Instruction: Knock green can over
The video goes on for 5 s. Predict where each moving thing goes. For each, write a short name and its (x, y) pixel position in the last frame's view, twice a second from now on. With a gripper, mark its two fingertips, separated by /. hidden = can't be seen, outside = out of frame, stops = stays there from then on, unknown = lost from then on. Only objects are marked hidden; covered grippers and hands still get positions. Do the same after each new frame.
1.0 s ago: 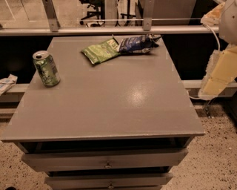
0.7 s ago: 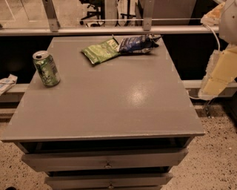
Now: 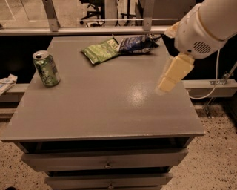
green soda can: (47, 69) (47, 69) (47, 69) (47, 69) (47, 69) (47, 69) (47, 69) (47, 69) (47, 69) (48, 67) (58, 61)
robot gripper: (159, 92)/(166, 33) (131, 87)/(142, 41) (114, 84)/(128, 43) (101, 78)/(115, 40) (87, 73)/(103, 37) (70, 71)/(86, 36) (53, 73)/(68, 39) (44, 76)/(59, 42) (38, 80)/(52, 47) (41, 72)/(51, 54) (51, 65)/(60, 52)

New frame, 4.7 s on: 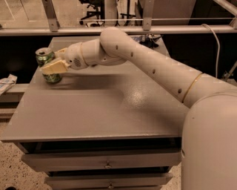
green soda can: (49, 66) (63, 59) (77, 53) (96, 50) (104, 59) (106, 70) (103, 76) (99, 81) (96, 85) (93, 84) (93, 84)
robot gripper: (41, 70)/(50, 56) (56, 63)/(64, 50) (70, 56)/(79, 44) (89, 55)/(96, 42) (100, 66)/(102, 51) (105, 78)/(103, 61) (104, 85)/(98, 67) (103, 89)/(92, 70) (106, 94)/(85, 69) (110, 95)/(80, 63) (112, 96)/(84, 63)

